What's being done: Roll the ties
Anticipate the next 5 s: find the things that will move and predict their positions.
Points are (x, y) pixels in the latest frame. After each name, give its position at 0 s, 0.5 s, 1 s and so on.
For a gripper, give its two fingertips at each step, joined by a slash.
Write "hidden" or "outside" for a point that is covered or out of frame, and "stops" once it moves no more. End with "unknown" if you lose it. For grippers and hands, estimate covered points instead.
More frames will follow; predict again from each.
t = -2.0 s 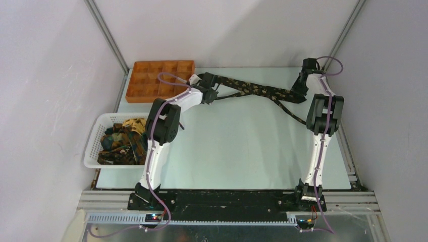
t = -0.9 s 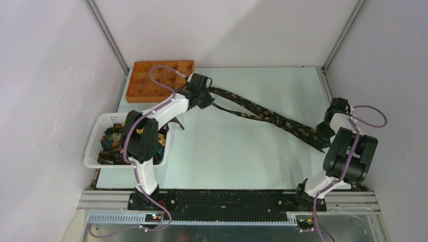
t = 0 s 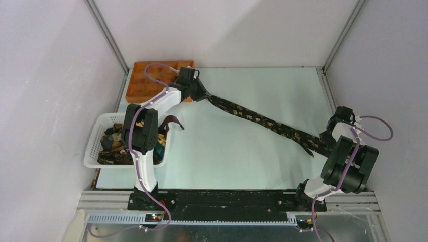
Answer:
robot's left gripper: (208, 97)/(210, 95) (204, 98)/(212, 92) (200, 99)/(209, 93) (203, 99)/(211, 94) (203, 101)/(211, 96) (203, 101)/(211, 95) (200, 99)/(211, 92) (192, 99)/(204, 92) (188, 103)/(200, 96) (178, 115)/(191, 109) (182, 117)/(193, 110)
robot's right gripper: (324, 141)/(329, 148) (307, 125)/(318, 135) (288, 133)/(288, 133) (294, 134)/(294, 134) (299, 132)/(299, 132) (308, 123)/(313, 128) (285, 119)/(293, 124) (253, 119)/(262, 122) (271, 116)/(280, 121) (297, 125)/(306, 134) (310, 140)/(318, 150)

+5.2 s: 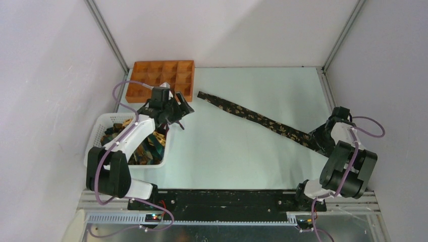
robot's left gripper: (181, 118)/(193, 111) (182, 117)/(193, 110) (182, 116)/(192, 109) (182, 116)/(193, 109) (182, 117)/(192, 110) (182, 117)/(192, 110) (182, 117)/(192, 110) (182, 117)/(193, 110) (179, 113)/(191, 105) (192, 113)/(204, 106) (192, 112)/(205, 105)
robot's right gripper: (310, 140)/(318, 150) (309, 140)/(313, 146) (311, 140)/(311, 140) (314, 134)/(316, 137) (309, 139)/(312, 143) (313, 136)/(313, 136) (317, 134)/(317, 134) (318, 134)/(324, 143) (294, 116)/(304, 124) (284, 122)/(294, 127) (290, 128)/(297, 133)

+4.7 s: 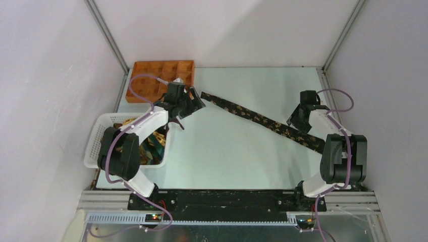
robot's left gripper: (192, 113)/(204, 106) (192, 112)/(205, 105) (193, 111)/(205, 104) (196, 111)/(208, 104) (212, 111)/(222, 103) (215, 104)/(225, 96) (216, 102)/(226, 94) (212, 97)/(222, 89) (211, 95)/(221, 88) stops
robot's right gripper: (290, 125)/(299, 131) (289, 129)/(294, 133) (291, 134)/(291, 134) (303, 143)/(303, 143) (301, 145)/(301, 145) (300, 145)/(300, 145) (301, 145)/(301, 145) (301, 145)/(301, 145) (301, 145)/(301, 145) (302, 138)/(307, 144) (293, 126)/(302, 132)

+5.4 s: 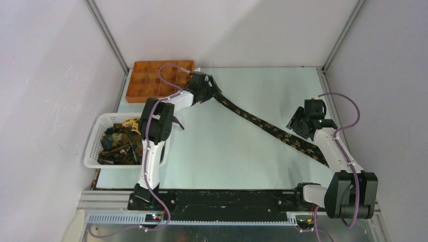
dark floral tie: (279, 133) (279, 133) (280, 135) (283, 141) (284, 149) stops
robot's left gripper: (210, 98)/(221, 92) (213, 97)/(220, 93) (217, 97)/(217, 97) (217, 122)/(217, 122) (206, 130)/(207, 130) (198, 134)/(208, 126) (197, 127)/(200, 124) (202, 133)/(202, 133) (199, 129)/(199, 129) (191, 124)/(191, 124) (190, 124)/(190, 124)
robot's right gripper: (288, 127)/(297, 132) (288, 126)/(296, 131) (287, 127)/(296, 132) (285, 127)/(294, 131) (281, 126)/(290, 131) (256, 128)/(268, 128) (236, 121)/(242, 120) (232, 132)/(240, 129) (227, 146)/(232, 141) (230, 146)/(234, 142) (232, 143)/(232, 143)

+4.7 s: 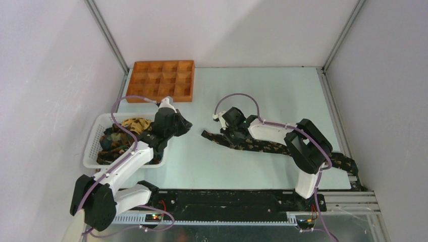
robot's left gripper: (191, 124)/(191, 124) (190, 124)/(190, 124) (191, 124)/(191, 124) (191, 124)/(191, 124) (192, 124)/(193, 124) (212, 124)/(212, 124) (246, 144)/(246, 144) (255, 152)/(255, 152) (260, 152)/(260, 152) (262, 148)/(262, 148) (249, 152)/(249, 152)
robot's right gripper: (231, 144)/(232, 143) (232, 141)/(232, 141) (233, 136)/(233, 136) (233, 137)/(233, 137) (229, 139)/(236, 132) (249, 135)/(252, 135) (270, 135)/(270, 135) (268, 137)/(268, 137) (268, 137)/(268, 137) (268, 139)/(268, 139) (264, 136)/(264, 136)

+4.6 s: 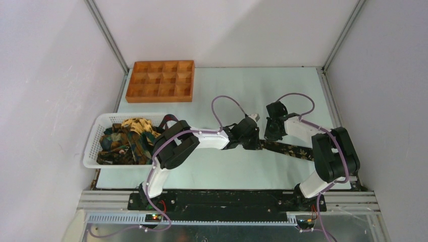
robot's left gripper: (262, 148)/(262, 148) (243, 151)/(243, 151) (226, 150)/(226, 150) (227, 144)/(227, 144) (226, 141)/(226, 141) (216, 137)/(217, 137) (196, 127)/(196, 127) (195, 132)/(195, 132) (201, 129)/(201, 129) stops
robot's right gripper: (268, 139)/(268, 139) (258, 130)/(258, 130) (233, 130)/(233, 130) (229, 134)/(229, 134) (229, 134)/(229, 134) (232, 127)/(233, 127) (218, 126)/(218, 126) (215, 134)/(215, 134) (215, 135)/(215, 135) (215, 134)/(215, 134) (218, 129)/(218, 129)

